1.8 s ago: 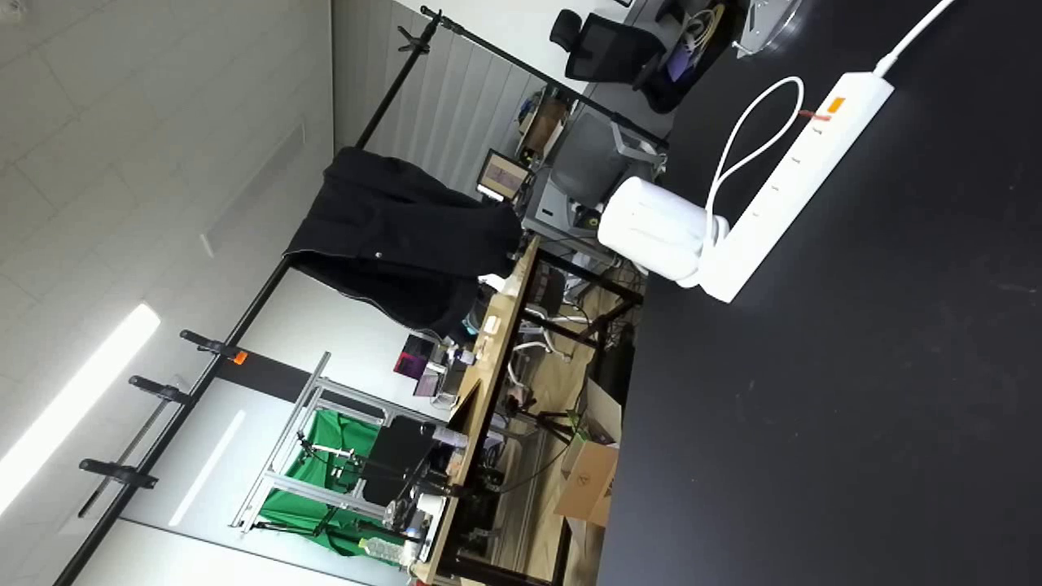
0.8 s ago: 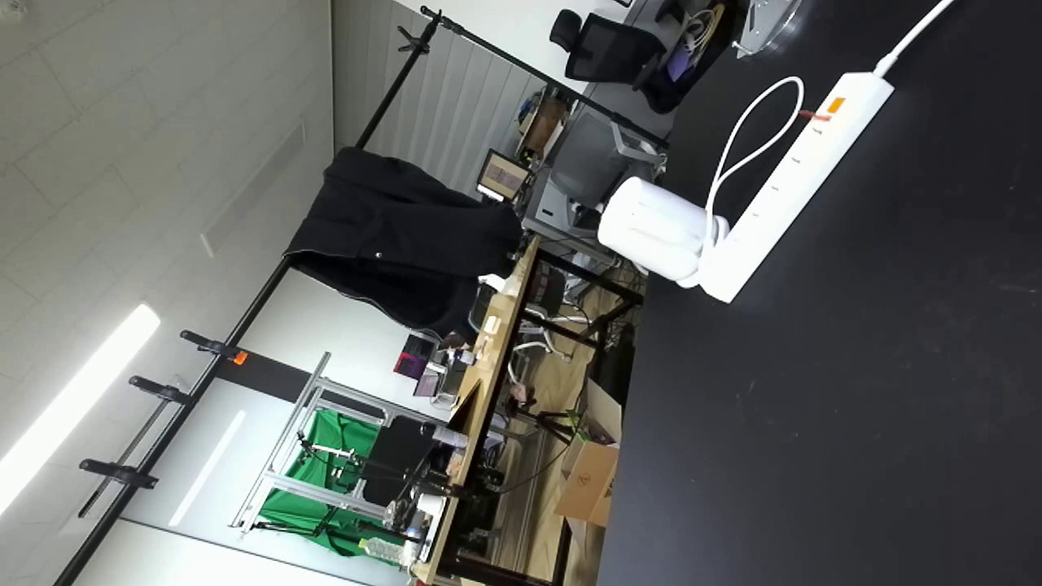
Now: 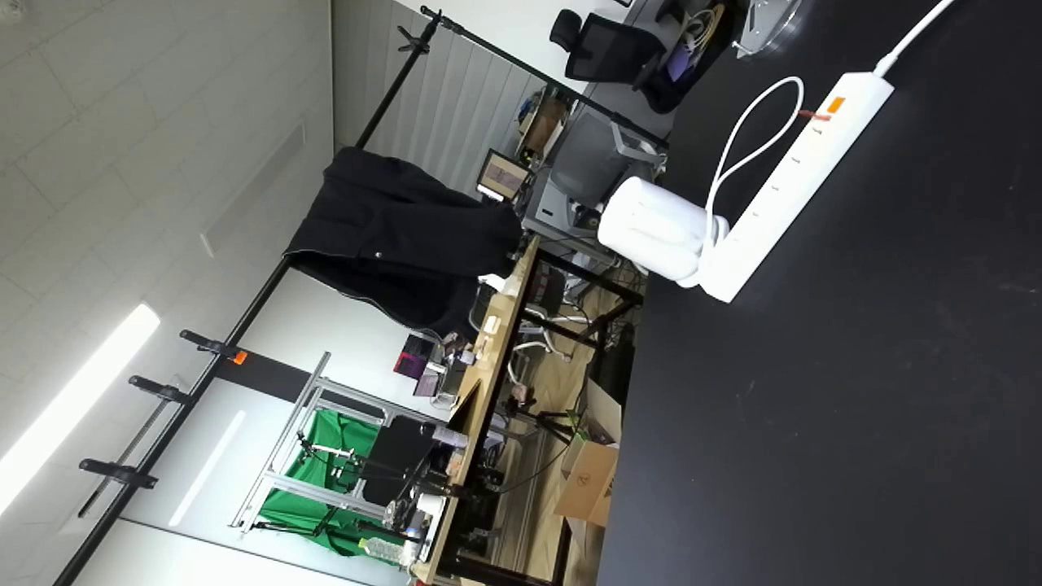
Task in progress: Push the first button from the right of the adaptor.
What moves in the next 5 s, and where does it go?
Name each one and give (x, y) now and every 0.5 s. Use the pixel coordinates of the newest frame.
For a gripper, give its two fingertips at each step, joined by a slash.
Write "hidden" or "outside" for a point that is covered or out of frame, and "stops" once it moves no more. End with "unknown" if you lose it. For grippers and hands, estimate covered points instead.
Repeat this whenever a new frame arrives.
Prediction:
robot gripper: outside outside (681, 20)/(720, 0) (730, 71)/(753, 54) (773, 81)/(783, 75) (789, 84)/(795, 76) (796, 85)/(803, 77) (821, 89)/(827, 80) (823, 104)/(830, 96) (822, 117)/(829, 108) (825, 119)/(832, 110)

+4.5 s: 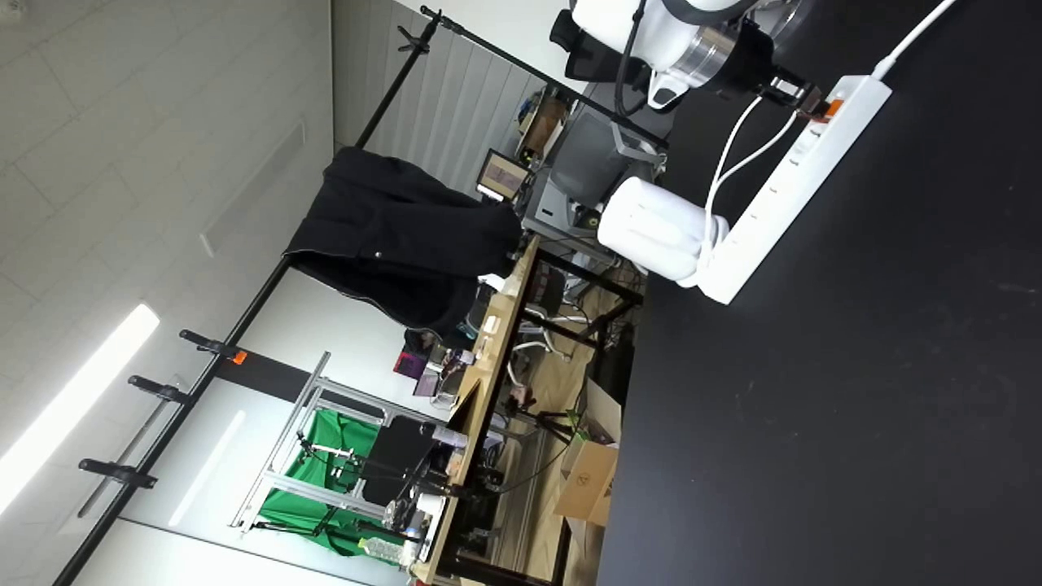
white power strip: (795, 187) (796, 187) (800, 186) (804, 185) (804, 182) (804, 181) (803, 180) (803, 179) (803, 172) (806, 150) (806, 145)
robot gripper: (822, 117)/(829, 109) (825, 119)/(832, 111) (838, 113)/(846, 104) (851, 107)/(859, 97) (848, 104)/(856, 94) (844, 104)/(853, 94) (840, 103)/(849, 93) (837, 103)/(845, 93) (835, 97)/(844, 87) (841, 77)/(849, 68) (826, 67)/(834, 57)

